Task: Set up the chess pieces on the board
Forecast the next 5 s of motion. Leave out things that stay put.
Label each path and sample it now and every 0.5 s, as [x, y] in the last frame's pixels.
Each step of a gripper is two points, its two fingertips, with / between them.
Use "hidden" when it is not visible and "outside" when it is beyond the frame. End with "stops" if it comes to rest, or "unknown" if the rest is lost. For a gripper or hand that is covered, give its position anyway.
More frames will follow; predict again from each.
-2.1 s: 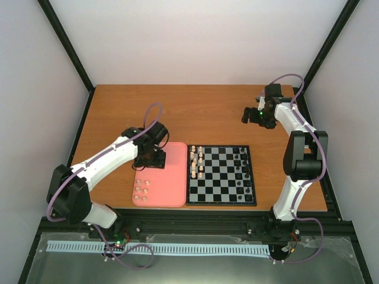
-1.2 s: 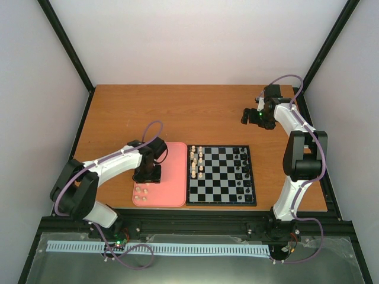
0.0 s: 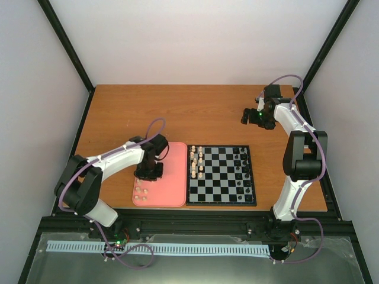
white pawn: [150, 179] [175, 180] [200, 181] stops
robot's left gripper: [152, 180]/[154, 180] [191, 169]/[193, 170] [201, 180]/[202, 181] [199, 182]/[201, 183] [201, 182]/[202, 183] [201, 182]/[203, 183] [200, 180]/[205, 183] [191, 158]/[202, 164] [134, 173]/[147, 171] [137, 179]/[146, 177] [137, 181]/[145, 179]

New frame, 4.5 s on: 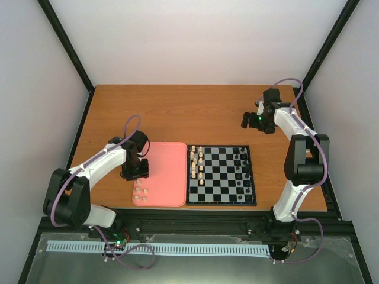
white bishop: [139, 181] [139, 181] [139, 181] [145, 176] [179, 185] [186, 184] [191, 182] stops
robot's left gripper: [137, 179]/[146, 177] [137, 181]/[145, 179] [139, 182]/[142, 181] [147, 174]/[149, 174] [178, 185]/[181, 186] [190, 183]/[193, 183] [192, 181]/[194, 181] [192, 181]/[194, 182] [192, 181]/[196, 182] [188, 179]/[199, 182] [151, 179]/[165, 179]

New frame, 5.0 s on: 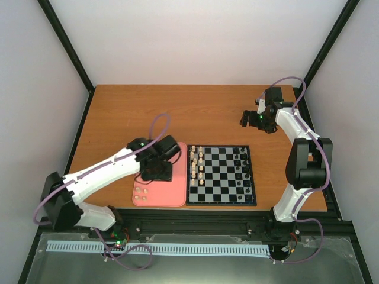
white pawn: [146, 191] [146, 191] [146, 191] [146, 191] [146, 191] [149, 187] [195, 188] [204, 192] stops
robot's left gripper: [154, 177]/[168, 177] [142, 192]/[154, 190] [144, 190]/[155, 188] [143, 192]/[153, 190] [144, 192]/[150, 191] [148, 188]/[151, 188] [193, 186]/[196, 187] [201, 190]/[204, 191] [200, 187]/[203, 188] [199, 191]/[202, 192] [200, 192]/[205, 194]

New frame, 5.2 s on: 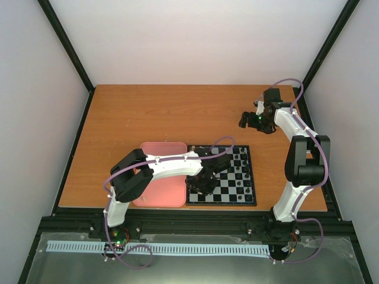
robot's left gripper: [200, 191]/[205, 193] [200, 190]/[205, 192] [198, 189]/[205, 192] [202, 186]/[203, 186] [199, 195]/[199, 195] [201, 196]/[201, 196] [200, 196]/[200, 196] [199, 195]/[199, 195] [199, 194]/[199, 194] [173, 165]/[175, 165] [139, 174]/[145, 170]
robot's right gripper: [239, 125]/[258, 130] [239, 125]/[258, 130] [239, 125]/[258, 130] [239, 125]/[257, 130] [239, 125]/[257, 130] [239, 125]/[257, 130] [239, 125]/[257, 130] [239, 125]/[257, 130] [239, 125]/[258, 129] [236, 122]/[247, 124] [216, 174]/[217, 174]

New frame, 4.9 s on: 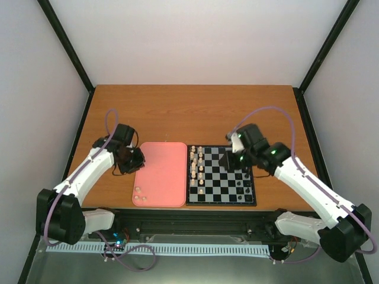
robot's left gripper: [140, 168]/[145, 165] [134, 176]/[143, 170] [130, 180]/[138, 174] [129, 180]/[137, 175] [128, 181]/[137, 175] [128, 182]/[137, 176] [130, 184]/[138, 178] [132, 190]/[140, 185] [133, 193]/[141, 188] [136, 191]/[142, 187] [136, 190]/[144, 186]
robot's right gripper: [220, 162]/[220, 162] [211, 192]/[211, 192] [203, 196]/[204, 196] [201, 195]/[201, 195] [201, 191]/[201, 191] [203, 192]/[203, 192] [208, 168]/[214, 168] [231, 141]/[237, 141] [234, 138]/[240, 139] stops

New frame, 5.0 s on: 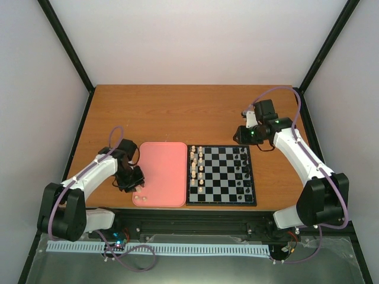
white knight: [138, 189] [140, 187] [143, 184] [155, 183] [181, 187] [191, 189] stops
robot's left gripper: [136, 190]/[143, 186] [137, 190]/[144, 186] [138, 188]/[142, 186] [157, 182]/[161, 182] [184, 188]/[187, 188] [191, 190]/[195, 190] [193, 189]/[196, 189] [192, 189]/[197, 189] [189, 189]/[199, 189] [165, 184]/[179, 182] [143, 198]/[153, 194]
robot's right gripper: [234, 138]/[240, 139] [234, 139]/[240, 139] [235, 139]/[241, 139] [237, 136]/[242, 137] [244, 132]/[252, 134] [245, 127]/[264, 133] [245, 126]/[263, 132] [244, 127]/[262, 133] [244, 127]/[262, 133] [243, 127]/[261, 134] [242, 130]/[260, 136]

